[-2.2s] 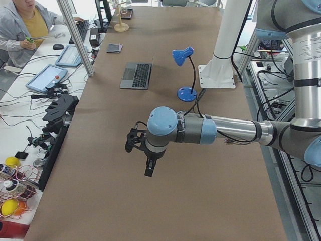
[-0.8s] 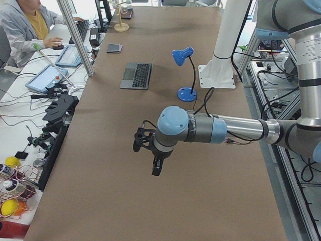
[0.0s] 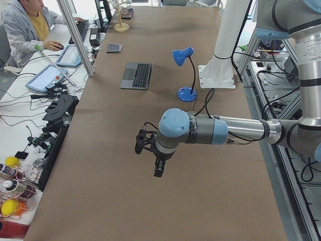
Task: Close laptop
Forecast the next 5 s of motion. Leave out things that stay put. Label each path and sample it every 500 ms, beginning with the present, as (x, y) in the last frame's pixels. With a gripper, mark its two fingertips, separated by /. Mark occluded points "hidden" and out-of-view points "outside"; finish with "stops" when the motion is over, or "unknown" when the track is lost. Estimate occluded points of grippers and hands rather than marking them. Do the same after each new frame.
robot's left gripper: (157, 172)/(161, 153) (157, 172)/(161, 153) (159, 166)/(162, 147) (158, 134)/(159, 118) (161, 95)/(160, 83) (169, 82)/(167, 75) (168, 71)/(168, 71) (164, 70)/(164, 70) (161, 70)/(161, 70) (158, 71)/(158, 71) (155, 71)/(155, 71)
robot's right gripper: (162, 0)/outside (162, 0)/outside (162, 1)/outside (163, 5)/(162, 3) (166, 20)/(165, 18) (169, 32)/(169, 31) (169, 37)/(169, 37) (166, 42)/(166, 42) (164, 44)/(164, 44) (160, 46)/(160, 46) (156, 47)/(156, 47)

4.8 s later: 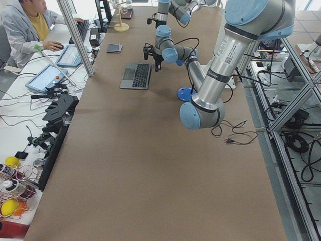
robot's left gripper: (157, 71)/(157, 71) (153, 71)/(153, 71) (144, 71)/(144, 71) (135, 74)/(135, 74) (129, 79)/(129, 79) (126, 83)/(126, 83) (124, 76)/(124, 76) (133, 81)/(133, 81) (144, 120)/(146, 115) (152, 161)/(158, 144) (153, 164)/(158, 146)
robot's right gripper: (158, 47)/(158, 47) (155, 47)/(155, 47) (149, 47)/(149, 47) (141, 50)/(141, 50) (135, 58)/(135, 58) (134, 63)/(134, 63) (132, 57)/(132, 57) (139, 28)/(139, 28) (158, 10)/(158, 9) (168, 4)/outside (169, 3)/outside

